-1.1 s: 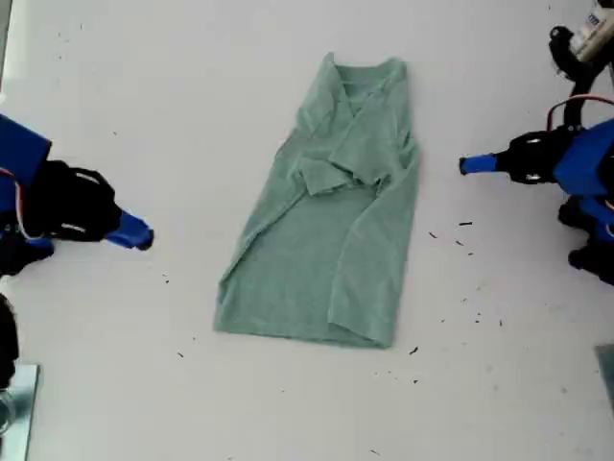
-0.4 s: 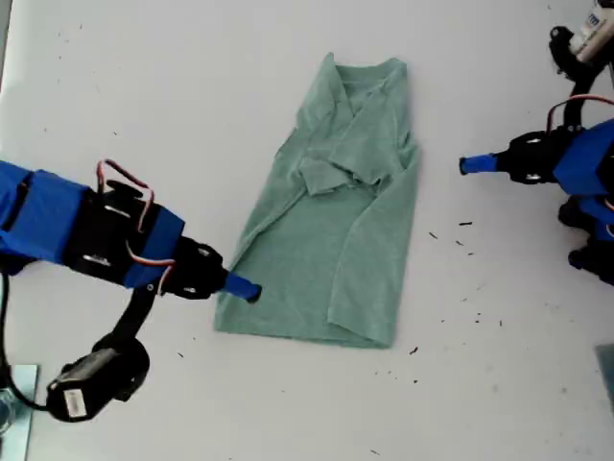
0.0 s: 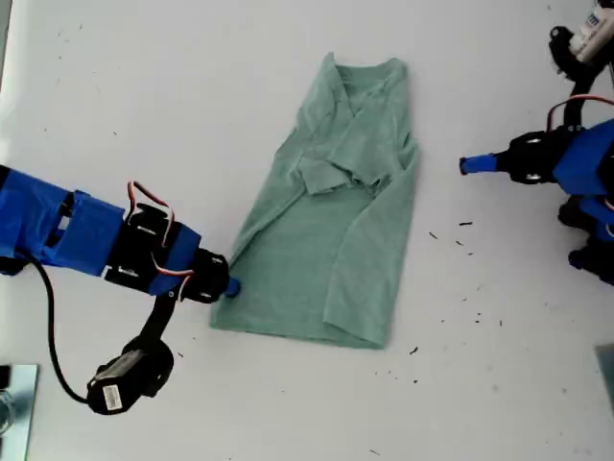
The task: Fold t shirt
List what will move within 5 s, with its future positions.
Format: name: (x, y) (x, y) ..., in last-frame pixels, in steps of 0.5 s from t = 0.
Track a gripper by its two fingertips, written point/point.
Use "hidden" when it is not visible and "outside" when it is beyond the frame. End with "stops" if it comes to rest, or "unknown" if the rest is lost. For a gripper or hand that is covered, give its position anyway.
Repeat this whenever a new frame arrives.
green t-shirt: (326, 217) (319, 215) (336, 207) (335, 210) (334, 211) (334, 211) (334, 211) (333, 212) (332, 215) (336, 231) (336, 245)
robot's left gripper: (223, 290)/(211, 286) (239, 267)/(238, 267) (300, 294)/(300, 294) (312, 309)/(285, 284) (222, 227)/(206, 222) (158, 230)/(157, 231) (212, 273)/(178, 262) (244, 297)/(209, 279) (274, 313)/(271, 312) (290, 335)/(290, 334) (287, 341)/(287, 340)
robot's right gripper: (487, 161)/(471, 163) (487, 161)/(471, 163) (487, 162)/(471, 163) (487, 162)/(471, 163) (484, 173)/(473, 168) (473, 202)/(470, 202) (415, 259)/(368, 269) (393, 296)/(347, 309) (367, 313)/(349, 320) (376, 320)/(373, 322) (385, 293)/(382, 294)

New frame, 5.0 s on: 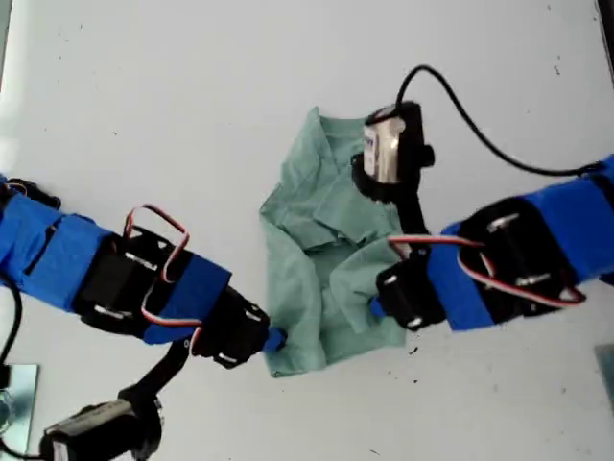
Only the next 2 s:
green t-shirt: (336, 245) (352, 165) stops
robot's left gripper: (287, 341)/(287, 340) (306, 139)/(305, 139) (277, 46)/(246, 53) (184, 136)/(173, 139) (168, 234)/(163, 234)
robot's right gripper: (385, 293)/(382, 294) (409, 141)/(406, 141) (479, 14)/outside (505, 121)/(483, 116) (481, 179)/(463, 172)

